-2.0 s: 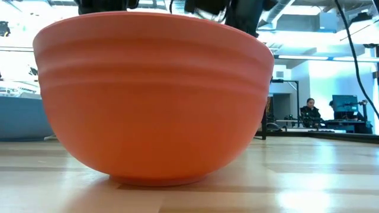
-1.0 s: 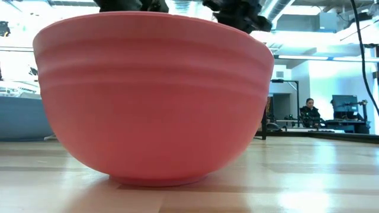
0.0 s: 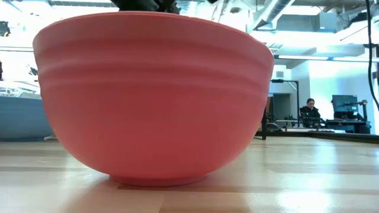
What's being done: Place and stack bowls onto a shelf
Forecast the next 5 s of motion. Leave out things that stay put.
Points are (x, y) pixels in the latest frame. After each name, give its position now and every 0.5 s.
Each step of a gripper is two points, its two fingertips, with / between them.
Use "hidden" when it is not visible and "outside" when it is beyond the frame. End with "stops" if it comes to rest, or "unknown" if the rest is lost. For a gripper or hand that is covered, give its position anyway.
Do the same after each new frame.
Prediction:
left gripper: (160, 65)/(167, 63) (148, 68)/(155, 66) (146, 68)/(153, 66) (136, 72)/(143, 71) (145, 88)/(152, 86) (156, 96)/(163, 94) (165, 98)/(171, 96) (173, 98)/(179, 96) (201, 77)/(207, 75) (211, 67)/(216, 65) (213, 74)/(218, 72)
right gripper: (204, 0)/(211, 2) outside (258, 105)/(264, 108) (246, 111)/(253, 113) (251, 97)/(259, 101) (267, 80)/(275, 83) (281, 65)/(289, 68) (278, 61)/(287, 65) (255, 33)/(261, 40) (259, 24)/(263, 30) (277, 36)/(286, 40)

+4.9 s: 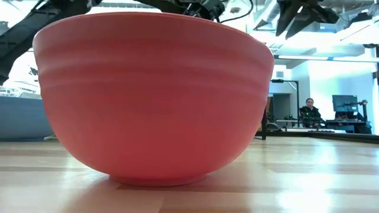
left gripper: (213, 72)/(218, 70) (212, 81)/(218, 79) (192, 66)/(202, 63) (165, 57)/(179, 55) (134, 60)/(151, 60) (90, 71)/(110, 70) (66, 88)/(85, 86) (83, 106)/(94, 103) (97, 91)/(103, 89) (116, 69)/(122, 66) (145, 59)/(151, 56)
right gripper: (277, 36)/(286, 39) (275, 38)/(284, 42) (276, 42)/(284, 45) (281, 57)/(289, 60) (282, 64)/(290, 67) (281, 62)/(288, 66) (278, 59)/(284, 63) (275, 58)/(281, 62) (258, 40)/(264, 46) (230, 13)/(234, 22) (200, 9)/(207, 23)

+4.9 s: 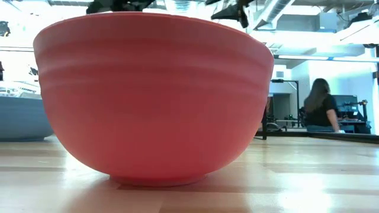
left gripper: (142, 59)/(148, 56) (155, 59)/(161, 56) (151, 59)/(158, 56) (138, 42)/(142, 37) (125, 25)/(126, 19) (111, 8)/(110, 0) (109, 14)/(114, 6) (107, 17)/(114, 12) (106, 24)/(113, 19) (101, 30)/(108, 25) (90, 43)/(106, 36)
right gripper: (205, 4)/(211, 18) (181, 33)/(189, 44) (181, 50)/(185, 55) (183, 53)/(187, 58) (185, 56)/(189, 60) (187, 59)/(191, 63) (184, 76)/(188, 79) (185, 93)/(189, 95) (183, 94)/(189, 96) (178, 80)/(187, 84) (198, 42)/(205, 50)

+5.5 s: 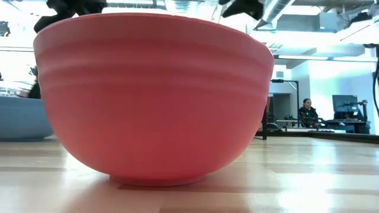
blue bowl: (23, 118) (23, 118) (23, 118) (32, 117) (55, 100) hidden hidden hidden hidden hidden hidden
left gripper: (80, 56)/(104, 47) (60, 78)/(84, 72) (40, 99)/(64, 96) (37, 108)/(48, 107) (50, 93)/(57, 91) (74, 73)/(81, 72) (98, 59)/(105, 57) (101, 50)/(109, 46) (104, 40)/(113, 35) (105, 31)/(115, 25) (97, 23)/(107, 20)
right gripper: (218, 4)/(223, 17) (221, 14)/(232, 26) (225, 25)/(242, 36) (216, 27)/(237, 36) (202, 32)/(221, 44) (175, 39)/(191, 51) (145, 47)/(159, 58) (148, 49)/(159, 58) (151, 52)/(158, 58) (156, 55)/(161, 59) (171, 65)/(176, 68)

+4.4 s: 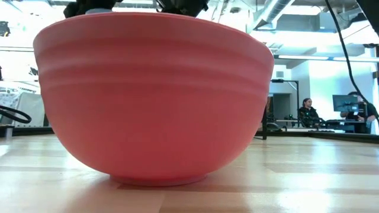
red bowl: (154, 98) (154, 98) (154, 98) (154, 98) (154, 98) (154, 98) (154, 98) (154, 98) (153, 97) (151, 96) (183, 84)
left gripper: (107, 33)/(116, 27) (98, 24)/(109, 21) (90, 19)/(100, 17) (80, 22)/(89, 20) (53, 34)/(59, 31) outside outside outside outside outside (0, 98)/(5, 96)
right gripper: (153, 53)/(158, 57) (168, 63)/(173, 67) (181, 71)/(185, 74) (181, 73)/(188, 77) (176, 62)/(187, 66) (168, 47)/(184, 50) (180, 53)/(199, 56) (203, 66)/(223, 69) (221, 72)/(239, 74) (227, 73)/(235, 75) (237, 66)/(244, 68)

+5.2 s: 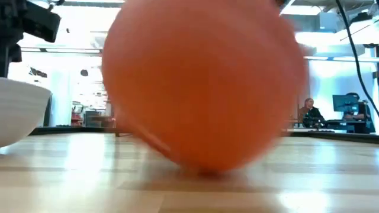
red bowl: (204, 76) (166, 73) (169, 74) (171, 74) (170, 81) (167, 91) (167, 97) stops
white bowl: (3, 112) (3, 112) (3, 112) (3, 112) (3, 112) (3, 112) (3, 112) (3, 112) (3, 111) (25, 100) (78, 77)
left gripper: (0, 98)/(5, 96) (27, 69)/(31, 67) (41, 67)/(46, 64) (54, 65)/(61, 60) (58, 65)/(66, 59) (54, 66)/(62, 60) (54, 64)/(62, 58) (48, 70)/(55, 66) (23, 84)/(29, 83) (18, 86)/(23, 84) (63, 64)/(69, 61)
right gripper: (246, 62)/(252, 65) (216, 74)/(222, 77) (204, 74)/(209, 77) (192, 73)/(196, 77) (185, 78)/(187, 82) (180, 74)/(186, 79) (182, 79)/(189, 84) (185, 68)/(193, 72) (188, 45)/(195, 53) (190, 39)/(198, 49) (189, 40)/(200, 50)

